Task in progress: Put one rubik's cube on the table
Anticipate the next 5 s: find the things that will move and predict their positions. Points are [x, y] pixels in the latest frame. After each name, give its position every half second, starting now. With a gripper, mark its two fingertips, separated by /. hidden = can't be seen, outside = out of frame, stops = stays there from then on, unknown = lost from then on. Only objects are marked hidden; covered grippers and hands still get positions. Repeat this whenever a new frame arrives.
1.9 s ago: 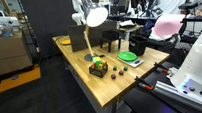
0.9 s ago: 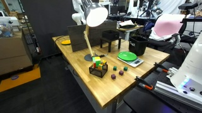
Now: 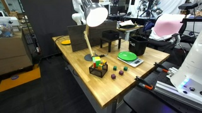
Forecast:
gripper: [132, 5]/[128, 4] [125, 7]/[118, 5] [125, 7]/[118, 5] [123, 14]/[117, 12] [120, 29]/[115, 29] [118, 31]/[113, 30] [120, 31]/[114, 31] [130, 43]/[120, 46] [130, 45]/[119, 48] [129, 47]/[119, 50] [127, 59]/[118, 65]

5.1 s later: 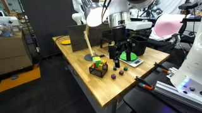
gripper: [127, 61]/[117, 67] [126, 64]/[116, 70] [126, 64]/[117, 70] [122, 63]/[113, 69] [114, 62]/[105, 68] [113, 63]/[104, 69] [113, 63]/[104, 69] [114, 61]/[104, 68] [110, 64]/[99, 70] [108, 62]/[98, 68] [104, 63]/[93, 68]

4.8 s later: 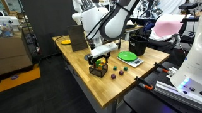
small scrambled Rubik's cube: [100, 67] [100, 67] [100, 67] [99, 68] [98, 69] [96, 69] [96, 70] [97, 70] [100, 73] [112, 81] [119, 82]
gripper: [105, 62]/[95, 67] [103, 63]/[92, 68] [101, 63]/[91, 68] [101, 66]/[91, 70] [100, 68]/[91, 72] [97, 70]/[92, 71] [97, 70]/[93, 71] [98, 70]/[94, 72] [100, 73]/[96, 75] [113, 82]/[108, 84] [122, 85]/[116, 85]

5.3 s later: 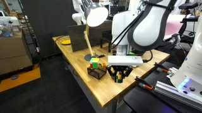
small scrambled Rubik's cube: [119, 79] [120, 74] [120, 71] [121, 69] [125, 61] [126, 59] [120, 58] [117, 59] [118, 65] stops
gripper: [120, 81]/[115, 81] [121, 74]/[117, 74] [122, 75]/[117, 74] [122, 71]/[117, 70] [127, 63]/[123, 62] [127, 62]/[124, 61] [121, 58]/[118, 57] [118, 61]/[115, 60] [124, 64]/[117, 62] [129, 65]/[119, 62] [129, 60]/[119, 56]

